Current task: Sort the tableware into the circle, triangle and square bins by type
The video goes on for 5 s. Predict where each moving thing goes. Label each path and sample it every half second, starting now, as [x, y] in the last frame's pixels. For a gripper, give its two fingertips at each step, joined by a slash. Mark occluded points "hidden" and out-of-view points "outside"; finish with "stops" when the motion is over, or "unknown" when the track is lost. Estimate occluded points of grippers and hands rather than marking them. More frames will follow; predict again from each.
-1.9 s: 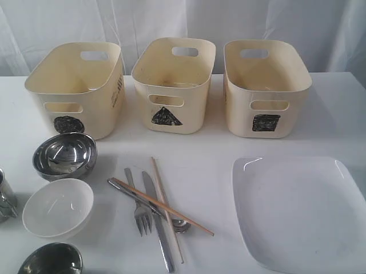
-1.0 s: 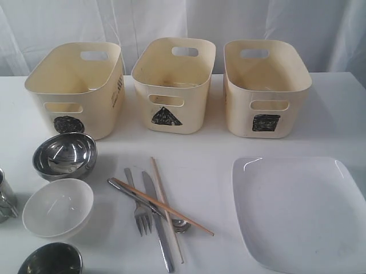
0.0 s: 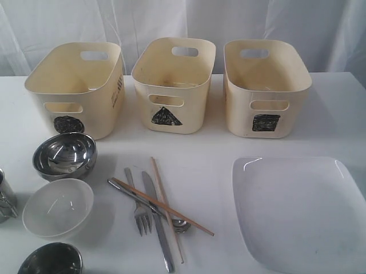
steel mug with wire handle: [2, 195] [2, 195] hidden hidden hidden [35, 29] [60, 56] [82, 79] stops
robot's left gripper: outside outside outside outside outside [43, 20]/[50, 21] [53, 45]/[77, 46] [10, 34]/[42, 34] outside outside [9, 153]/[46, 148]

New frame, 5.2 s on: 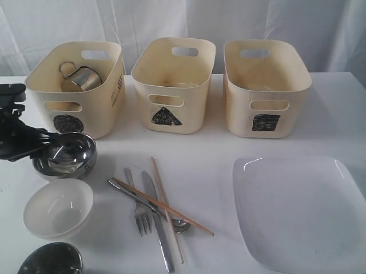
steel bowl: [65, 156] [59, 157] [43, 118] [26, 79] [55, 61] [78, 58] [74, 102] stops
white bowl: [58, 208] [58, 208] [58, 210] [58, 211] [58, 211] [58, 211] [58, 211] [58, 211] [57, 206] [49, 163] [35, 20]
robot's left gripper: [22, 156]/[57, 149] [38, 171]/[59, 165] [35, 147]/[47, 144] outside/[1, 68] [38, 26]/[50, 26] [54, 31]/[75, 36] [32, 13]/[65, 20] outside/[7, 151] [20, 209]/[59, 205] [37, 188]/[43, 188] outside

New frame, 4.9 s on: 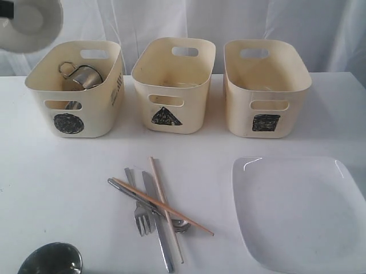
white bowl: [27, 20] [64, 19] [70, 84] [75, 93] stops
steel mug with flat handle: [50, 267] [50, 267] [50, 267] [50, 267] [50, 267] [51, 265] [51, 221] [48, 118] [45, 16] [75, 46] [86, 31]
robot's left gripper: outside/[2, 3] [38, 3]/[44, 3] [53, 43]/[77, 49] [23, 27]/[63, 36] [43, 199]/[79, 192] [35, 249]/[60, 268] [54, 227]/[77, 232] [42, 73]/[49, 74] outside [60, 24]/[80, 32] outside/[85, 10]

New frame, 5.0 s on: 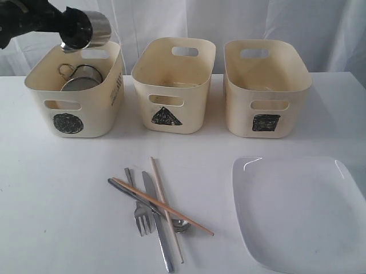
steel mug with flat handle: [86, 31] [99, 56] [101, 61] stops
robot's left gripper: outside/[85, 10] [39, 25]/[83, 33] [3, 26]/[55, 33] [10, 54]/[14, 54] outside outside outside outside outside outside outside

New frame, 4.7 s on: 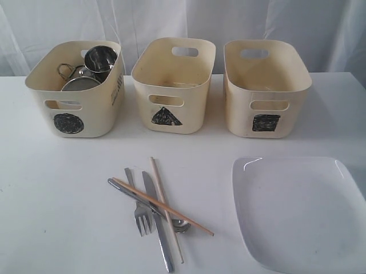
robot's right gripper: outside outside outside outside [275, 73]/[275, 73] [263, 167]/[263, 166] [165, 192]/[168, 188] [165, 211]/[177, 187] [161, 221]/[172, 202] [167, 209]/[167, 208] [165, 221]/[174, 200]

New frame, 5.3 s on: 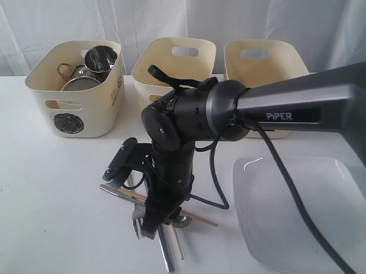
brown wooden chopstick: [162, 205] [159, 208] [159, 209] [156, 184] [141, 79] hidden hidden hidden hidden hidden hidden
steel spoon: [146, 207] [151, 210] stops
steel fork: [136, 205] [129, 212] [124, 218] stops
robot's right gripper: [164, 222]/[173, 201] [174, 223]/[178, 214] [176, 221]/[179, 214] [173, 208]/[174, 205] [129, 88]/[132, 85] [156, 36]/[159, 35] [169, 48]/[188, 46] [185, 64]/[185, 63] [161, 215]/[169, 195] [175, 215]/[177, 207] [172, 210]/[174, 201]

